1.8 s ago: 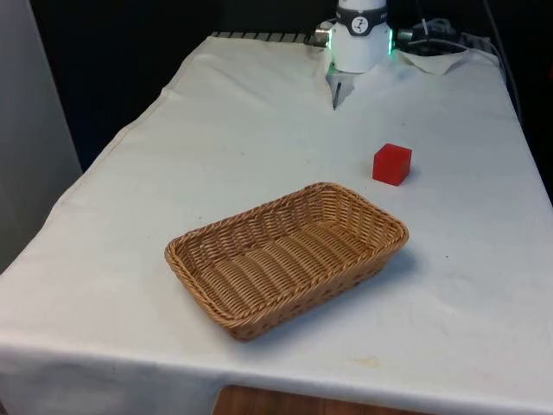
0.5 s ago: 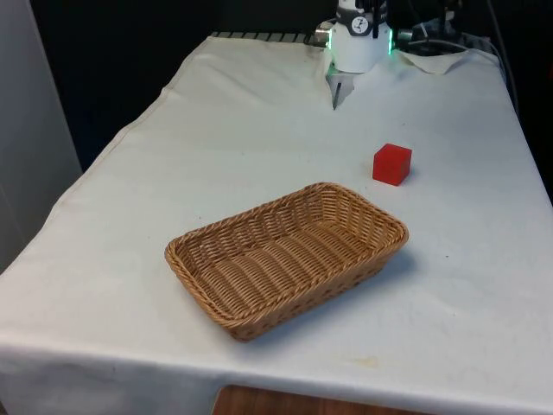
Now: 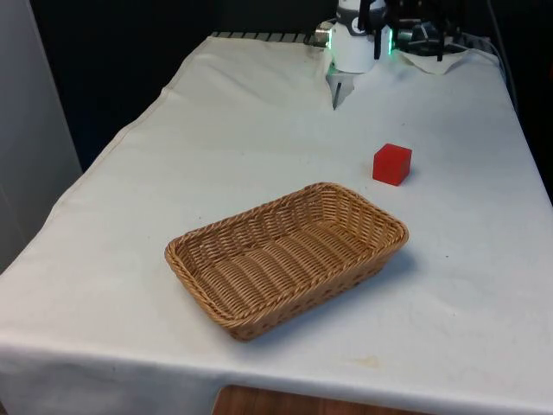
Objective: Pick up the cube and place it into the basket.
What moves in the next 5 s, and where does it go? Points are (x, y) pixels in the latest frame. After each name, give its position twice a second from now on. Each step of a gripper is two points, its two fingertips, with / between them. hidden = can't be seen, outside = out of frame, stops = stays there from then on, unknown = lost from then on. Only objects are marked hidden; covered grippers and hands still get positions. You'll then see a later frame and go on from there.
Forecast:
red cube: (392, 164) (392, 164) (392, 164) (392, 164) (392, 164) (392, 164) (392, 164) (393, 164) (395, 161) (393, 139) (390, 115)
black two-finger gripper: (377, 59)/(439, 61) (375, 80)/(435, 86) (375, 99)/(432, 107) (375, 120)/(429, 131) (376, 136)/(427, 149) (378, 152)/(426, 167) (376, 156)/(420, 171) (376, 161)/(414, 175) (381, 160)/(409, 172) (379, 137)/(408, 150) (376, 113)/(406, 126)

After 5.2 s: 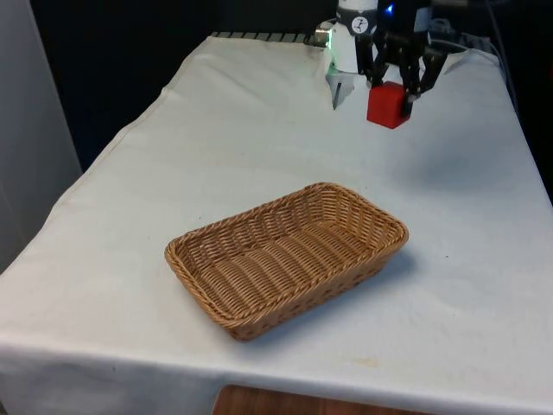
red cube: (389, 105) (385, 86) (376, 89) (354, 113) (323, 146) (298, 180) (288, 206) (278, 232) (278, 244) (280, 251) (280, 252)
black two-finger gripper: (375, 102)/(405, 116) (371, 82)/(403, 97) (360, 84)/(395, 99) (337, 109)/(372, 125) (306, 142)/(341, 160) (283, 176)/(315, 195) (274, 201)/(304, 220) (265, 227)/(293, 246) (263, 232)/(298, 255) (261, 230)/(306, 259) (260, 222)/(307, 252)

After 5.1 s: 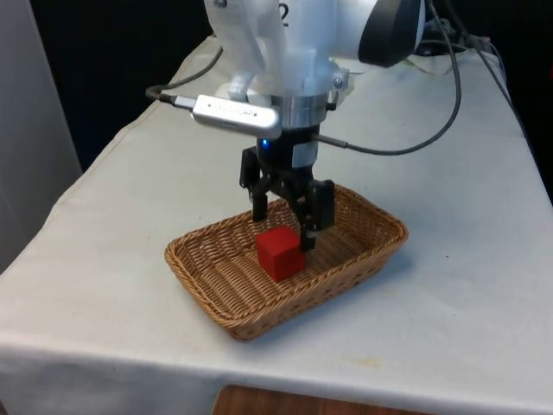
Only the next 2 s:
black two-finger gripper: (259, 220)/(307, 250) (259, 180)/(308, 207) (264, 149)/(313, 172) (268, 131)/(317, 149) (273, 112)/(321, 126)

